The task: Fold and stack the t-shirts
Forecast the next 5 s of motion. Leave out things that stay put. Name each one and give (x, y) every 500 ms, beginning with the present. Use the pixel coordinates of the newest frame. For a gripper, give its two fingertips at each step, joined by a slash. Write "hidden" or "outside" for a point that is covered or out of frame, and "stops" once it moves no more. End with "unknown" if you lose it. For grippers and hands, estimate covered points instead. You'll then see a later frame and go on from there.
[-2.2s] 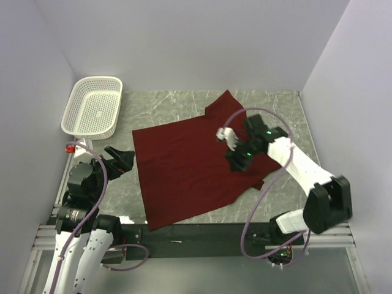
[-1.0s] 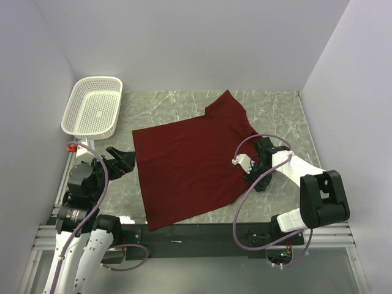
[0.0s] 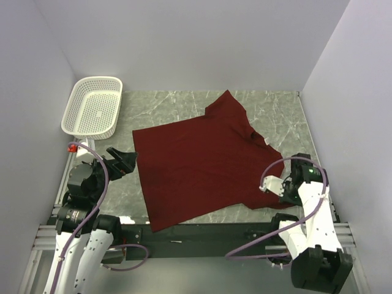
robot's left gripper: (119, 159)/(136, 152) (120, 158)/(137, 153) (142, 160)/(155, 153) (136, 141)/(148, 136) (139, 139)/(143, 137) (136, 121)/(136, 121) (138, 110)/(148, 106) (121, 136)/(138, 132) (119, 146)/(136, 141) stops
robot's right gripper: (301, 204)/(301, 204) (302, 201)/(307, 187) (253, 166)/(259, 159) (250, 162)/(257, 156) (252, 162)/(259, 157) (253, 163)/(259, 158) (249, 124)/(260, 123) (235, 114)/(246, 117) (238, 120)/(238, 120) (239, 122)/(239, 122) (243, 184)/(252, 173)

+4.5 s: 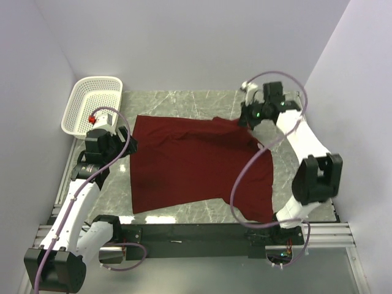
robot's left gripper: (120, 146)/(136, 141) (122, 146)/(138, 142) (122, 146)/(138, 141) (124, 146)/(139, 142) (124, 146)/(139, 142) (134, 137)/(145, 133) (139, 122)/(145, 119) (137, 117)/(142, 116) (138, 117)/(142, 116) (142, 117)/(142, 117) (140, 98)/(140, 98)
robot's right gripper: (237, 126)/(237, 126) (244, 178)/(255, 166) (245, 143)/(252, 144) (248, 139)/(255, 140) (248, 140)/(249, 141) (252, 131)/(252, 131) (251, 127)/(251, 127) (250, 127)/(250, 127) (251, 127)/(251, 127) (251, 127)/(251, 127) (253, 111)/(253, 111)

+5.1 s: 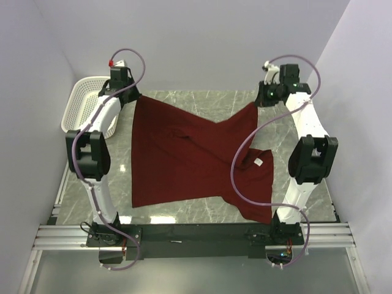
dark red t-shirt: (198, 159) (200, 117) (228, 122) (206, 156) (201, 158) (204, 150) (204, 151) (203, 151) stops
robot's left gripper: (138, 95)/(138, 95) (111, 62)/(111, 62) (54, 43)/(54, 43) (106, 66)/(106, 66) (148, 102)/(148, 102) (151, 89)/(151, 89) (151, 89)/(151, 89) (151, 93)/(151, 93) (148, 102)/(148, 102) (146, 98)/(146, 98) (145, 99)/(145, 99)
robot's right gripper: (254, 105)/(254, 105) (288, 54)/(288, 54) outside (306, 61)/(306, 61) (262, 97)/(262, 97) (262, 78)/(262, 78) (258, 85)/(258, 85) (258, 88)/(258, 88) (258, 94)/(258, 94) (259, 98)/(259, 98) (259, 106)/(259, 106)

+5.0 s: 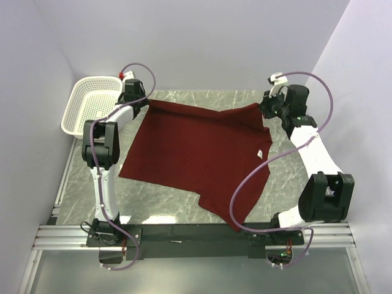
robot's left gripper: (145, 99)/(145, 99) (144, 103)/(144, 103) (143, 103)/(143, 103) (142, 106)/(142, 106) (142, 107)/(142, 107) (142, 108)/(142, 108) (133, 105)/(142, 101) (124, 101)/(133, 97) (118, 105)/(127, 100) (107, 117)/(121, 112) (106, 143)/(122, 139)
robot's right gripper: (259, 106)/(259, 106) (260, 109)/(260, 109) (261, 110)/(261, 110) (261, 111)/(261, 111) (261, 112)/(261, 112) (260, 115)/(260, 115) (259, 118)/(259, 118) (257, 129)/(257, 129) (251, 154)/(255, 150) (243, 154)/(248, 150) (234, 146)/(240, 145)

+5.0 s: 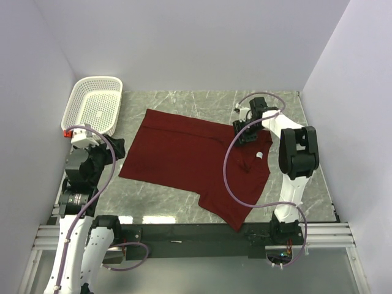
robot's left gripper: (106, 144)/(122, 139) (105, 144)/(122, 140) (105, 144)/(122, 140) (105, 145)/(124, 139) (126, 179)/(136, 167) (125, 182)/(130, 173) (123, 178)/(128, 169) (119, 175)/(129, 161) (114, 170)/(125, 156) (114, 170)/(125, 156) (117, 166)/(130, 152)
robot's right gripper: (234, 146)/(240, 145) (235, 148)/(236, 147) (217, 161)/(222, 156) (223, 159)/(228, 151) (233, 183)/(236, 171) (241, 174)/(246, 164) (234, 203)/(231, 190) (231, 229)/(224, 218) (226, 224)/(222, 213) (224, 220)/(223, 218) (228, 177)/(230, 169)

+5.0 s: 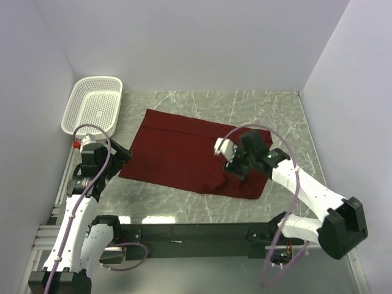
dark red t-shirt: (197, 156) (197, 156) (197, 156) (197, 156) (197, 156) (197, 156) (197, 154) (197, 149) stops
robot's left gripper: (117, 166)/(130, 152) (118, 166)/(132, 152) (119, 166)/(132, 153) (121, 169)/(134, 156) (126, 182)/(132, 172) (121, 177)/(125, 169) (122, 168)/(122, 168) (122, 155)/(122, 155) (123, 147)/(123, 147) (126, 142)/(126, 142) (128, 140)/(128, 140)
robot's right gripper: (231, 173)/(236, 159) (234, 178)/(238, 163) (240, 175)/(242, 162) (239, 166)/(239, 166) (238, 163)/(238, 163) (238, 166)/(238, 166) (242, 157)/(242, 157) (246, 143)/(246, 143) (249, 138)/(249, 138) (250, 136)/(250, 136) (252, 135)/(252, 135)

